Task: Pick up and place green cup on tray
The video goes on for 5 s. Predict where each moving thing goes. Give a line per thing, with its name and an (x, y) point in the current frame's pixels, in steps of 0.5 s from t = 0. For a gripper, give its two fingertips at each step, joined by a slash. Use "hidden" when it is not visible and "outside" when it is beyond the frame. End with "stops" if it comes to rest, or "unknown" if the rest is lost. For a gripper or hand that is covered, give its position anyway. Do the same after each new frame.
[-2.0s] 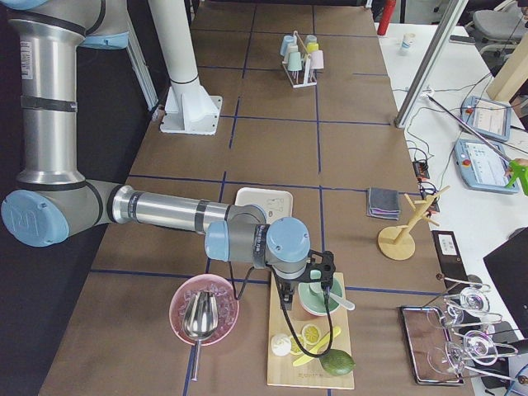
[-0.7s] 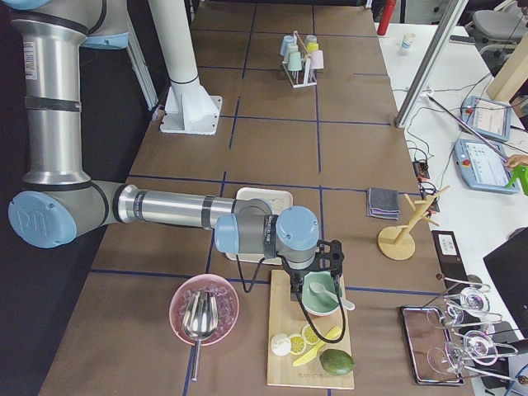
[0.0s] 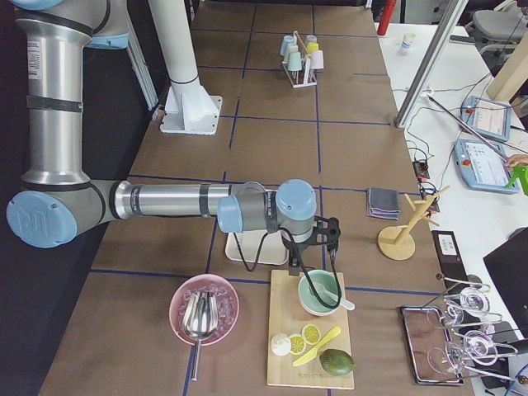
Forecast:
cream rectangular tray: (260, 225) (260, 225) (260, 225) (260, 225) (260, 225) (260, 225) (260, 225) (262, 223) (265, 219) (280, 198) (294, 174)
robot's right gripper: (299, 241)/(297, 271) (274, 234)/(269, 261) (269, 241)/(263, 266) (263, 245)/(258, 269) (260, 246)/(255, 270) (257, 247)/(252, 269) (256, 249)/(253, 267) (254, 258)/(254, 261) (256, 255)/(256, 257) (266, 241)/(266, 243) (290, 204)/(290, 205)

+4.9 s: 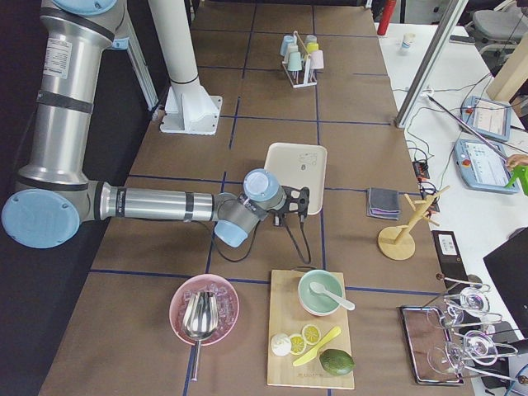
cream rectangular tray: (295, 178) (291, 154) (288, 129) (284, 118) (280, 113) (278, 117) stops
robot's left gripper: outside outside outside outside outside outside outside outside outside outside outside/(279, 8)
robot's right gripper: (285, 211)/(285, 213) (301, 173)/(301, 174) (288, 151)/(288, 152) (278, 140)/(278, 141) (276, 136)/(276, 137) (275, 129)/(275, 137) (280, 117)/(278, 135) (290, 124)/(288, 141) (296, 141)/(297, 159) (302, 156)/(305, 176) (305, 166)/(308, 187)

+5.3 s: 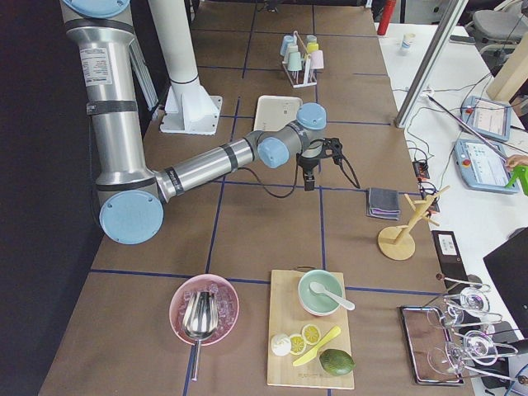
robot's left gripper: (293, 5)/(278, 14) (291, 23)/(278, 26) (290, 48)/(279, 45) (290, 60)/(279, 56) (293, 65)/(283, 60) (297, 66)/(287, 61) (300, 66)/(290, 61) (301, 65)/(291, 60) (301, 63)/(293, 59) (301, 60)/(294, 56) (301, 59)/(293, 54)

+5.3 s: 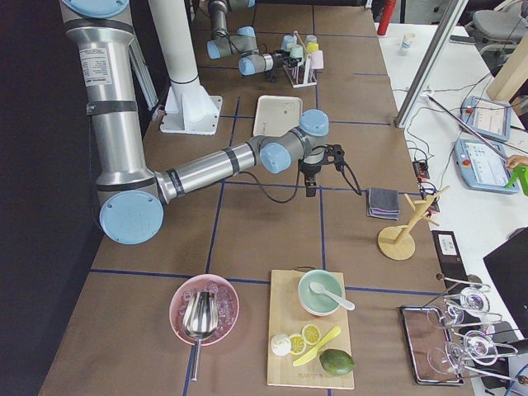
green cup: (296, 54) (296, 50) (295, 46) (292, 41) (290, 37) (288, 39) (288, 48) (287, 58) (287, 77) (286, 88) (285, 97)
robot's left gripper: (301, 59)/(293, 53) (301, 56)/(293, 50) (300, 51)/(292, 45) (300, 39)/(292, 34) (297, 25)/(289, 26) (292, 34)/(282, 43) (290, 43)/(280, 54) (292, 61)/(282, 70) (293, 77)/(283, 84) (292, 89)/(283, 97) (290, 96)/(282, 104)

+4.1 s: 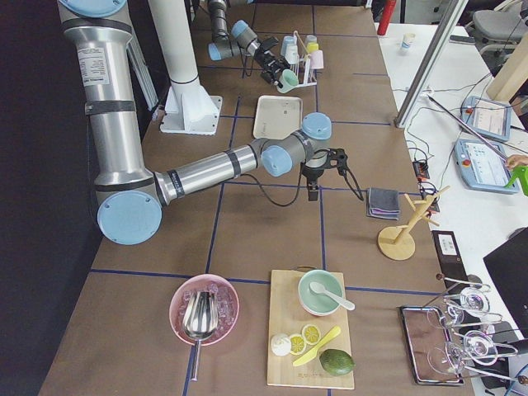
green cup: (287, 80) (286, 89) (285, 97) (285, 103) (284, 106) (282, 107) stops
robot's left gripper: (292, 79)/(283, 86) (292, 90)/(283, 97) (289, 97)/(282, 105) (290, 102)/(282, 110) (290, 104)/(282, 112) (290, 102)/(281, 113) (290, 101)/(279, 113) (291, 97)/(280, 108) (293, 82)/(281, 94) (300, 67)/(289, 79) (313, 53)/(302, 65)
robot's right gripper: (309, 178)/(311, 199) (309, 179)/(311, 200) (309, 179)/(311, 200) (312, 180)/(314, 202) (319, 196)/(323, 220) (320, 204)/(325, 229) (320, 205)/(325, 230) (321, 206)/(325, 231) (319, 212)/(324, 238) (307, 231)/(312, 258) (301, 238)/(306, 266)

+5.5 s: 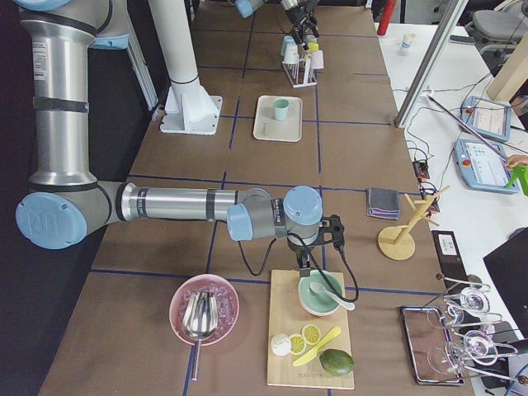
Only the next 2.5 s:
robot's left gripper: (318, 35)/(308, 46) (319, 8)/(312, 18) outside outside outside/(301, 1) outside
robot's right gripper: (299, 242)/(303, 270) (296, 251)/(299, 281) (287, 260)/(290, 290) (290, 257)/(293, 288) (296, 255)/(295, 285) (295, 258)/(293, 288)

